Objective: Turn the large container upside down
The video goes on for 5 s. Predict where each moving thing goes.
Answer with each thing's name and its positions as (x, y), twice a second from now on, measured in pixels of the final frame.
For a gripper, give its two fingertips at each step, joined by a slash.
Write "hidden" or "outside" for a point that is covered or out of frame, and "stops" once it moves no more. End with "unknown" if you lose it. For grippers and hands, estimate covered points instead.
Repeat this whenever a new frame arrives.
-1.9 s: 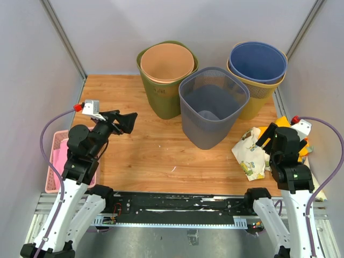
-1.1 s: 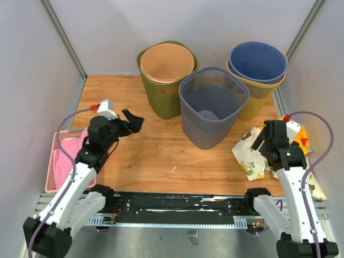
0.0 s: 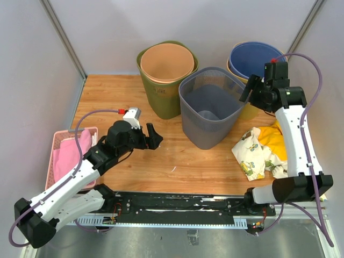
grey mesh bin: (212, 106) (211, 124) (187, 136) (196, 137) (198, 139) (198, 141) (203, 141) (204, 140) (204, 139) (203, 134) (191, 127)
robot's left gripper: (145, 135)/(162, 137) (141, 118)/(159, 119) (139, 106)/(158, 107) (148, 116)/(165, 117) (152, 120)/(168, 119) (149, 139)/(163, 135) (161, 143)/(171, 139) (164, 133)/(175, 130) (163, 143)/(175, 138) (168, 128)/(178, 124) (166, 103)/(176, 100)
robot's right gripper: (242, 99)/(257, 106) (247, 116)/(247, 116) (223, 127)/(224, 127) (228, 129)/(239, 133) (254, 136)/(269, 140) (248, 126)/(266, 130) (224, 131)/(236, 133) (222, 131)/(231, 134) (220, 131)/(232, 135) (218, 124)/(230, 129) (210, 119)/(218, 127)

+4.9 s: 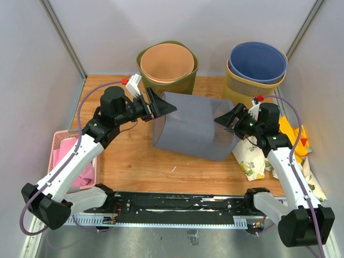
grey mesh bin: (195, 126) (179, 132) (164, 138) (164, 137) (139, 117) (129, 107) (119, 96) (113, 90) stops
robot's left gripper: (167, 112)/(177, 108) (180, 106)/(184, 105) (182, 106)/(187, 106) (154, 99)/(166, 108) (147, 106)/(160, 113) (150, 123)/(165, 129) (134, 112)/(150, 108) (129, 68)/(147, 64) (156, 59)/(174, 62) (178, 55)/(195, 57) (188, 64)/(197, 66)
robot's right gripper: (214, 120)/(223, 128) (198, 132)/(208, 142) (204, 138)/(216, 145) (207, 145)/(220, 144) (156, 133)/(168, 130) (179, 139)/(193, 135) (210, 117)/(230, 114) (210, 114)/(231, 110) (206, 112)/(227, 108) (216, 109)/(236, 109) (222, 108)/(242, 111)

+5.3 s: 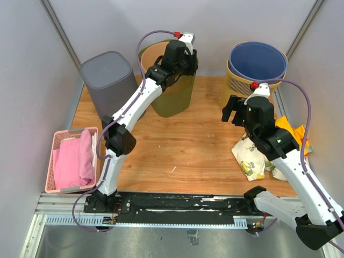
orange round bucket: (168, 74) (171, 75) (178, 83) (177, 83) (177, 82) (177, 82) (164, 51) (146, 36) (139, 52) (161, 97) (184, 140)
green mesh bin: (169, 77) (171, 78) (178, 86) (178, 87) (178, 87) (178, 87) (174, 90) (173, 87) (172, 77) stops
robot's left gripper: (191, 65)/(196, 66) (195, 70)/(198, 70) (195, 84)/(209, 88) (193, 69)/(205, 73) (196, 78)/(204, 81) (201, 81)/(201, 81) (188, 56)/(189, 56) (158, 36)/(159, 37) (146, 55)/(146, 55) (167, 94)/(168, 94) (182, 125)/(182, 125)
robot's right gripper: (225, 108)/(244, 111) (228, 108)/(247, 111) (227, 108)/(246, 112) (228, 108)/(247, 112) (228, 108)/(246, 112) (219, 109)/(235, 113) (205, 99)/(218, 103) (183, 122)/(192, 125) (175, 90)/(184, 97) (216, 106)/(227, 113) (246, 119)/(264, 127)

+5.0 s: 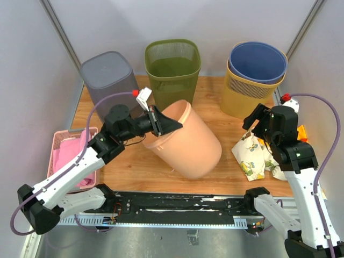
orange round bucket: (184, 139) (188, 145) (193, 149) (193, 148) (192, 142) (195, 135) (201, 128) (205, 130) (199, 124) (190, 124) (191, 131)
robot's left gripper: (181, 124)/(182, 124) (178, 126)/(178, 126) (172, 131)/(181, 128) (161, 127)/(175, 127) (162, 136)/(168, 137) (165, 135)/(168, 136) (169, 145)/(172, 145) (172, 146)/(175, 146) (172, 148)/(176, 148) (166, 153)/(169, 153) (162, 159)/(166, 158)
robot's right gripper: (246, 119)/(263, 127) (228, 132)/(242, 139) (220, 144)/(230, 152) (219, 143)/(227, 151) (217, 142)/(224, 150) (219, 139)/(224, 145) (219, 127)/(224, 130) (194, 133)/(200, 135) (226, 123)/(243, 125) (215, 123)/(230, 125) (207, 120)/(220, 121)

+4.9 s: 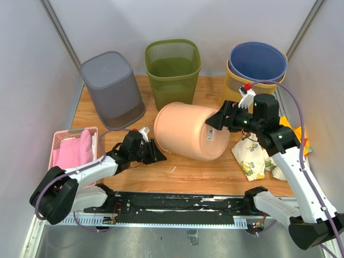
orange round bucket: (192, 131) (187, 131) (183, 131) (182, 132) (183, 131) (185, 128) (195, 126) (206, 124) (212, 124) (217, 122) (219, 119)
robot's left gripper: (163, 159)/(166, 158) (161, 159)/(165, 158) (147, 134)/(162, 134) (151, 111)/(167, 115) (157, 116)/(162, 118) (160, 112)/(164, 113) (162, 110)/(165, 110) (172, 139)/(174, 139) (167, 129)/(175, 130) (177, 106)/(189, 110) (193, 108)/(200, 112)
robot's right gripper: (207, 121)/(220, 122) (203, 121)/(215, 122) (218, 127)/(232, 131) (212, 134)/(224, 140) (204, 133)/(211, 142) (204, 132)/(211, 140) (205, 124)/(212, 131) (191, 117)/(198, 120) (205, 114)/(217, 116) (243, 127)/(258, 139) (232, 127)/(244, 137)

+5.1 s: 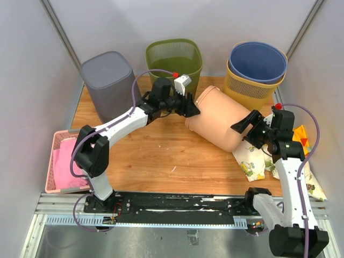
orange round bucket: (219, 119) (214, 127) (207, 135) (205, 127) (204, 122) (199, 122) (199, 122) (200, 120) stops
robot's left gripper: (194, 109)/(200, 113) (188, 129)/(191, 130) (179, 126)/(186, 128) (180, 129)/(183, 130) (183, 132)/(183, 132) (171, 126)/(181, 129) (167, 117)/(178, 118) (175, 118)/(178, 118) (174, 123)/(177, 124) (171, 126)/(174, 127) (171, 141)/(174, 141)
robot's right gripper: (232, 126)/(243, 136) (230, 129)/(242, 138) (230, 131)/(243, 139) (229, 125)/(242, 132) (224, 116)/(235, 121) (220, 127)/(230, 131) (222, 128)/(232, 133) (224, 125)/(236, 130) (221, 115)/(230, 121) (220, 118)/(228, 122) (210, 121)/(219, 122)

